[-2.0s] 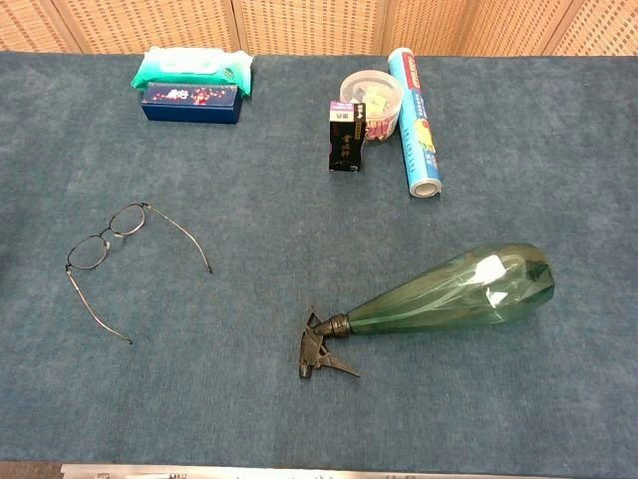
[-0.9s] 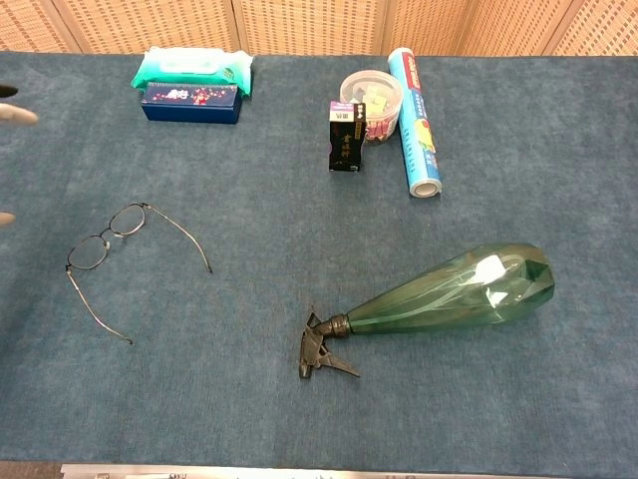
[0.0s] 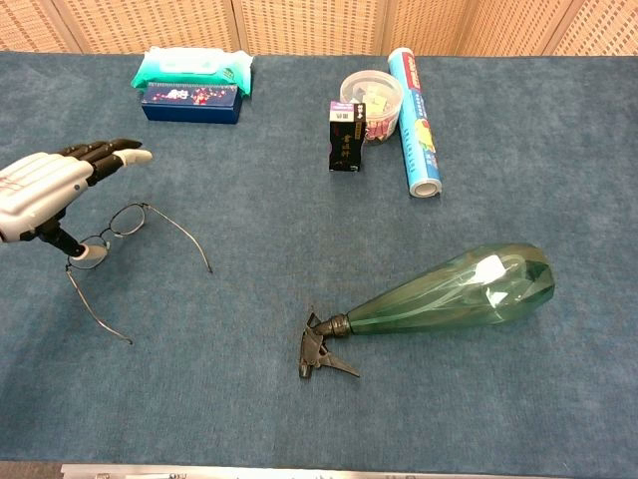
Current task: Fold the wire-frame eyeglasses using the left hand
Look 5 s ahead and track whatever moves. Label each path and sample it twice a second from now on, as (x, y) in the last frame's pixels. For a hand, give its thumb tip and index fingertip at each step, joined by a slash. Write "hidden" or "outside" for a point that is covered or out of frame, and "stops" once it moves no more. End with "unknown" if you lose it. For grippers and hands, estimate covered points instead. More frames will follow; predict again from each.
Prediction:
wire-frame eyeglasses: (120, 250) (120, 250) (120, 250) (117, 248) (103, 234) (93, 227) stops
left robot hand: (105, 251)/(150, 156) (103, 257)/(149, 167) (94, 261)/(137, 171) (82, 257)/(122, 166) (73, 253)/(112, 164) (68, 234)/(106, 142) (53, 212)/(81, 107) (17, 212)/(31, 94) (15, 214)/(16, 86) (42, 237)/(47, 111) (77, 252)/(82, 136)

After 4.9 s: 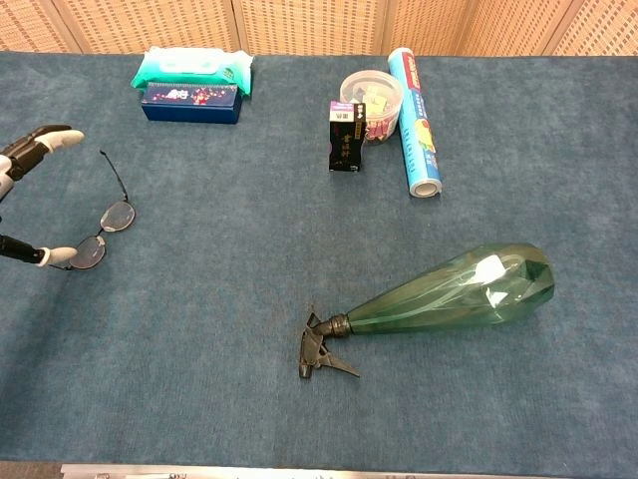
left robot hand: (75, 252)/(82, 136) (85, 250)/(85, 138) (73, 250)/(69, 140) (56, 239)/(48, 130) (44, 225)/(36, 116) (42, 208)/(36, 98) (45, 193)/(40, 83) (45, 205)/(39, 93) outside outside (29, 181)/(25, 85)

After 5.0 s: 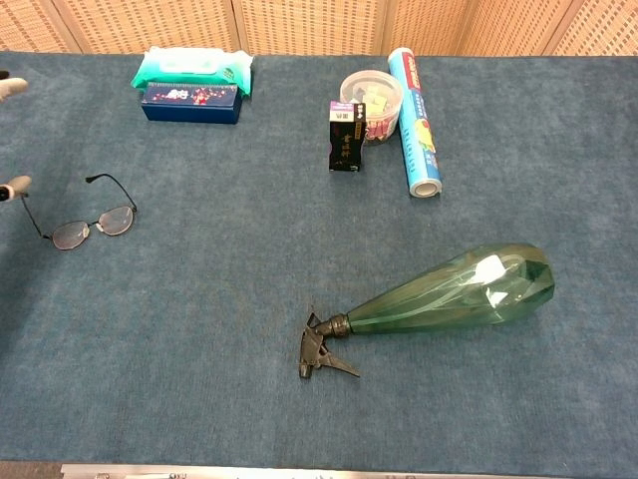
left robot hand: (29, 181)/(25, 85) (83, 190)/(89, 101) (105, 204)/(115, 122) (103, 204)/(110, 123) (81, 196)/(81, 111) (48, 169)/(38, 68) (72, 158)/(67, 45) (118, 169)/(126, 64) (108, 176)/(113, 75) (92, 183)/(96, 87) (83, 189)/(88, 102)

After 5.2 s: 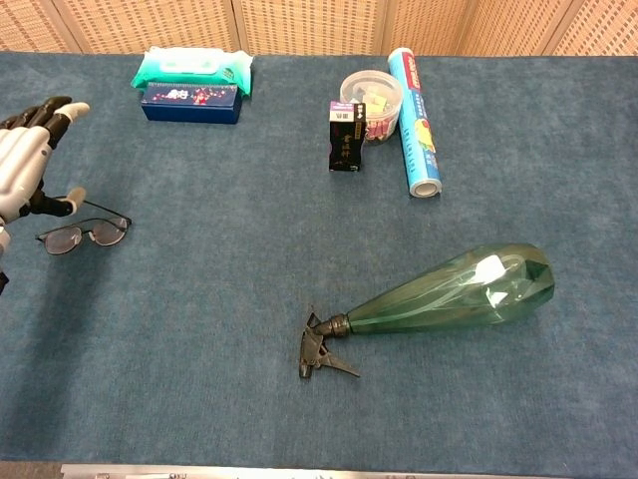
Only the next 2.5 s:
left robot hand: (82, 191)/(88, 108) (82, 199)/(88, 120) (80, 206)/(86, 131) (84, 215)/(91, 142) (87, 221)/(96, 152) (84, 203)/(89, 129)

